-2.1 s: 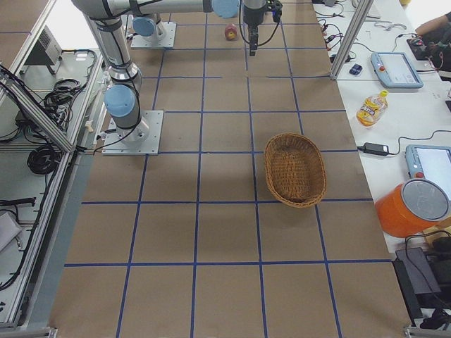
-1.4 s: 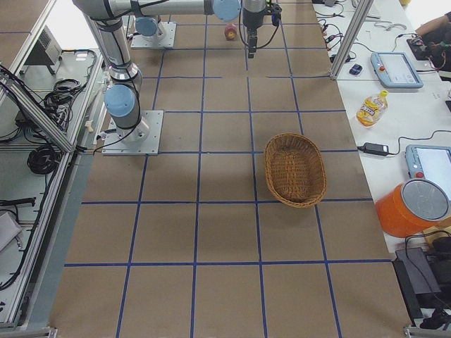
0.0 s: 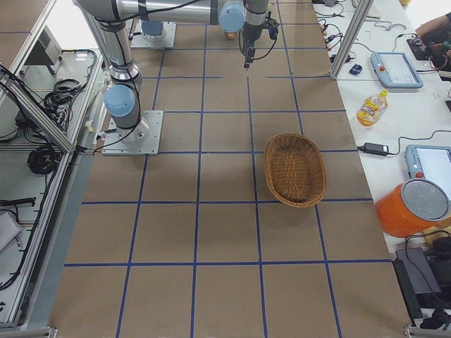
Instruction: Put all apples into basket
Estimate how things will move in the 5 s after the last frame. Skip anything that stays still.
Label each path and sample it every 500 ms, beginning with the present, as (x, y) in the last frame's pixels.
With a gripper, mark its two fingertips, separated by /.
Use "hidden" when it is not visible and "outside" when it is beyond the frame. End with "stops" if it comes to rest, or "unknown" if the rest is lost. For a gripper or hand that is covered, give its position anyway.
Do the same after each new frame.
red-yellow apple: (230, 32) (234, 39) (238, 46) (242, 53) (241, 67) (241, 78) (241, 78) (241, 78) (241, 78) (241, 78) (244, 81)
robot's left gripper: (230, 24)/(229, 31) (231, 29)/(231, 34) (236, 36)/(237, 42) (241, 57)/(243, 63) (241, 70)/(243, 77) (247, 47)/(250, 56) (245, 4)/(247, 12) outside outside/(235, 5) (232, 4)/(232, 10) (230, 6)/(230, 12)
robot's right gripper: (244, 54)/(246, 68) (252, 41)/(253, 55) (250, 37)/(252, 52) (248, 37)/(250, 51) (246, 42)/(247, 56) (242, 72)/(243, 85) (242, 71)/(243, 84) (246, 66)/(247, 78) (245, 68)/(246, 80) (243, 71)/(244, 83) (245, 73)/(246, 82)

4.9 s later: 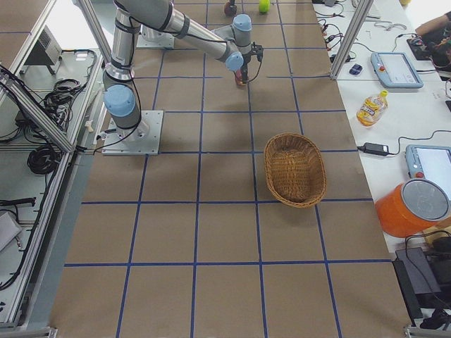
red-yellow apple: (241, 78) (250, 88) (259, 97) (264, 123) (271, 157) (285, 163) (299, 169) (297, 155) (296, 145) stops
dark red apple: (230, 9) (233, 8) (235, 6) (238, 16) (244, 29) (245, 51) (245, 74) (244, 77) stops
robot's left gripper: (230, 6)/(230, 12) (230, 7)/(229, 13) (234, 5)/(233, 11) (240, 15)/(240, 21) (242, 39)/(244, 46) (243, 60)/(247, 65) (244, 73)/(247, 79) (241, 81)/(245, 88) (244, 64)/(247, 73) (249, 33)/(251, 42) (245, 1)/(244, 10)
robot's right gripper: (244, 72)/(245, 83) (252, 72)/(253, 81) (264, 91)/(263, 101) (273, 128)/(273, 140) (284, 162)/(285, 176) (298, 171)/(302, 186) (303, 165)/(311, 185) (295, 154)/(301, 174) (279, 118)/(286, 138) (266, 81)/(269, 98) (250, 67)/(254, 81)

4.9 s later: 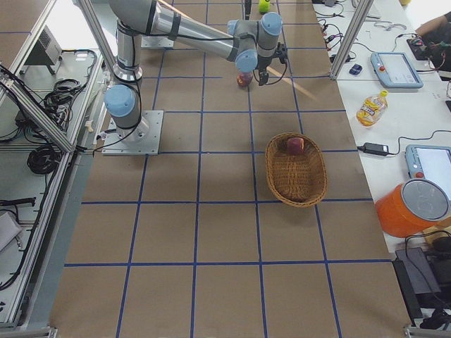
dark red apple: (244, 79) (244, 79) (244, 79) (253, 87) (267, 98) (281, 110) (293, 146) (301, 174) (305, 185) stops
green apple: (264, 6) (264, 6) (264, 6) (264, 6) (264, 6) (264, 6) (264, 6) (264, 6) (264, 6) (264, 6) (260, 15)
robot's left gripper: (247, 9)/(246, 18) outside outside outside outside outside outside outside outside/(264, 4) (265, 4)/(263, 11) (262, 3)/(263, 8)
robot's right gripper: (255, 69)/(259, 84) (243, 66)/(251, 78) (241, 71)/(253, 81) (241, 76)/(251, 84) (258, 82)/(267, 89) (284, 114)/(296, 122) (296, 155)/(311, 164) (299, 178)/(314, 189) (299, 176)/(317, 190) (299, 175)/(316, 189) (288, 153)/(305, 168)

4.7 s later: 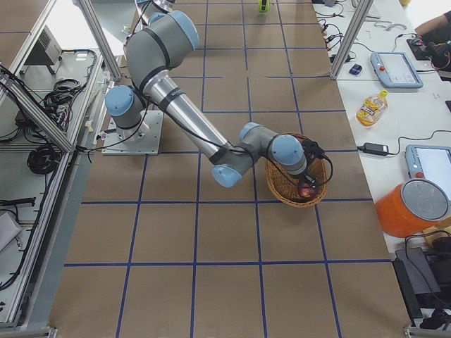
green apple: (264, 6) (257, 21) (251, 36) (244, 52) (238, 71) (237, 76) (237, 76) (237, 76) (237, 75) (246, 74) (260, 73)
robot's left gripper: (265, 4)/(263, 10) (261, 6)/(263, 11) (248, 34)/(252, 41) (243, 54)/(247, 61) (239, 66)/(242, 74) (247, 49)/(251, 57) (252, 5)/(252, 13) outside outside outside outside
robot's right gripper: (296, 170)/(313, 184) (280, 133)/(297, 150) (263, 81)/(274, 99) (248, 58)/(250, 74) (244, 63)/(244, 75) (244, 68)/(243, 80) (247, 69)/(245, 81) (239, 65)/(242, 77) (236, 67)/(241, 79) (234, 70)/(239, 81) (251, 66)/(254, 78)

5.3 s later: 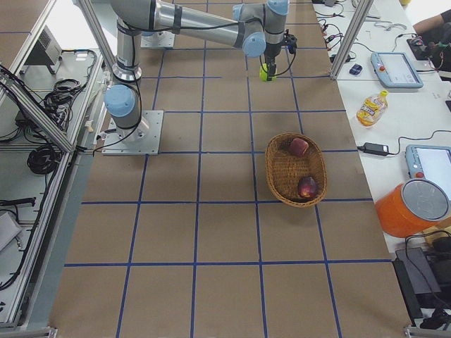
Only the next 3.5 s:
green apple: (267, 72) (277, 107) (286, 141) (292, 162) (291, 164) stops
robot's right gripper: (267, 68)/(269, 80) (290, 105)/(296, 118) (291, 147)/(300, 161) (290, 153)/(300, 169) (287, 132)/(298, 149) (271, 71)/(278, 89) (251, 40)/(256, 56) (246, 39)/(252, 53)

